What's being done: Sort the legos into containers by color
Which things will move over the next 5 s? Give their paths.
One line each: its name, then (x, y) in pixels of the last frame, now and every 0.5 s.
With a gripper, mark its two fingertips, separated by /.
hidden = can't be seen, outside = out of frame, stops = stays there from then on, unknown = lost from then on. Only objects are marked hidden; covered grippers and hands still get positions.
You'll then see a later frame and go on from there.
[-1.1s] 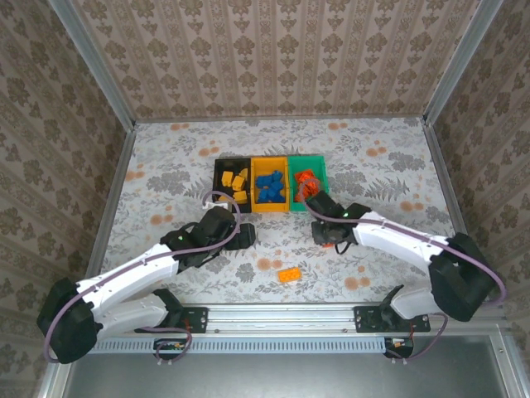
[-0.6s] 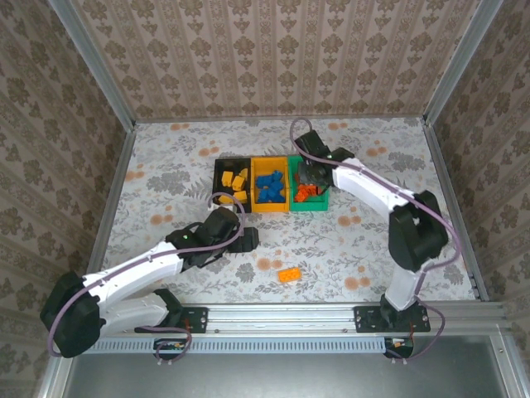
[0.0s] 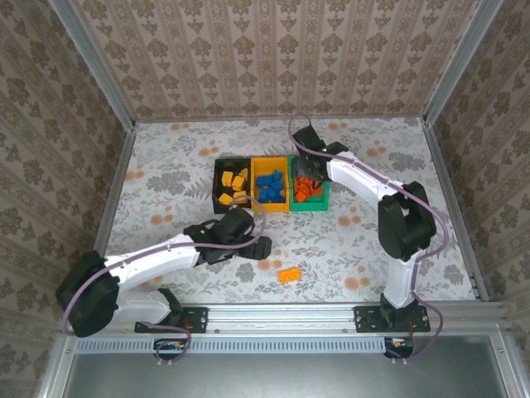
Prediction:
yellow-orange lego brick: (289, 274) (289, 274) hidden hidden hidden (233, 187) hidden (229, 191) stops
robot's left gripper: (238, 240)/(266, 246) (281, 255)/(299, 276) (288, 264)/(297, 280) (283, 264)/(289, 272) (240, 191)/(249, 192) (230, 173)/(240, 172) (218, 185)/(246, 180) (197, 184)/(229, 180) (137, 199)/(167, 190) (149, 193)/(177, 189) (153, 191)/(182, 188)
robot's right gripper: (300, 171)/(321, 172) (316, 180)/(338, 183) (320, 178)/(342, 183) (323, 179)/(345, 184) (324, 185)/(345, 192) (316, 199)/(339, 204) (320, 201)/(343, 205) (333, 197)/(364, 204) (344, 198)/(376, 205) (360, 192)/(392, 199) (373, 183)/(403, 190)

